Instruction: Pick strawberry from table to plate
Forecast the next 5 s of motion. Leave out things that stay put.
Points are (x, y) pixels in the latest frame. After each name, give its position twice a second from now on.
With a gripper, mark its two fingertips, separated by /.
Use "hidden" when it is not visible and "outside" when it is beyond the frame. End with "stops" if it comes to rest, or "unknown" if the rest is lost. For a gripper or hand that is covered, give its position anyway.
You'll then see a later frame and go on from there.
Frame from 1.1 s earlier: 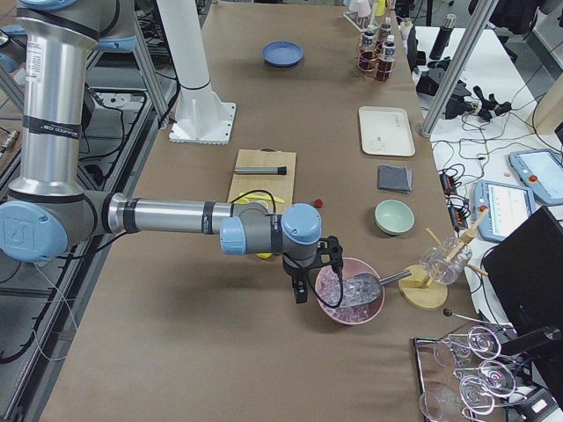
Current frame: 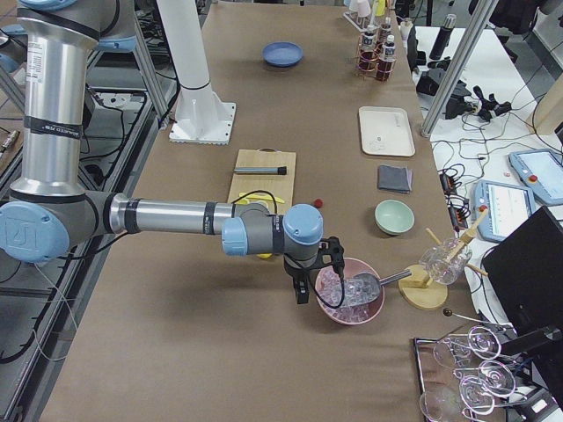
blue plate: (282, 54) (282, 54) (282, 54) (282, 54) (281, 56) (281, 57) (288, 74) (297, 92) (300, 107) (294, 117) (291, 123)
right gripper: (302, 303)/(302, 291) (302, 297)/(302, 285) (305, 290)/(304, 278) (308, 285)/(306, 273) (310, 283)/(307, 271) (311, 280)/(309, 268) (320, 254)/(318, 244) (330, 227)/(328, 217) (334, 211)/(332, 202) (330, 213)/(326, 204) (324, 211)/(321, 204)
left gripper: outside (298, 20)/(298, 18) (293, 34)/(293, 31) (288, 47)/(288, 44) (286, 48)/(286, 45) (284, 48)/(284, 46) (290, 64)/(290, 63) (296, 82)/(296, 80) (298, 95)/(298, 94) (293, 103)/(293, 102) (291, 107)/(291, 104)

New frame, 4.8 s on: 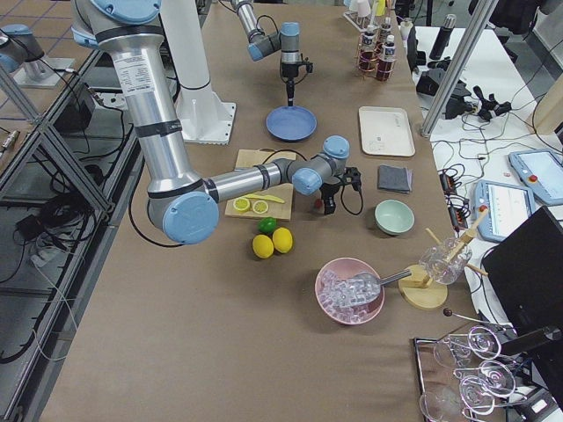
red strawberry: (318, 203) (318, 203) (313, 171) (305, 139) (282, 125) hidden hidden hidden hidden hidden (282, 125)
right gripper: (327, 214)/(323, 206) (320, 207)/(317, 201) (315, 175)/(313, 170) (307, 142)/(304, 139) (286, 128)/(282, 126) (295, 147)/(292, 143) (303, 166)/(301, 161) (311, 189)/(310, 182) (319, 224)/(318, 215) (326, 259)/(325, 249) (331, 280)/(329, 268)
left gripper: (290, 108)/(290, 106) (291, 105)/(291, 101) (297, 91)/(297, 87) (303, 76)/(303, 72) (311, 62)/(311, 57) (312, 51)/(312, 47) (314, 41)/(314, 37) (315, 31)/(315, 27) (314, 24)/(314, 21) (314, 17)/(314, 14) (313, 13)/(313, 11)

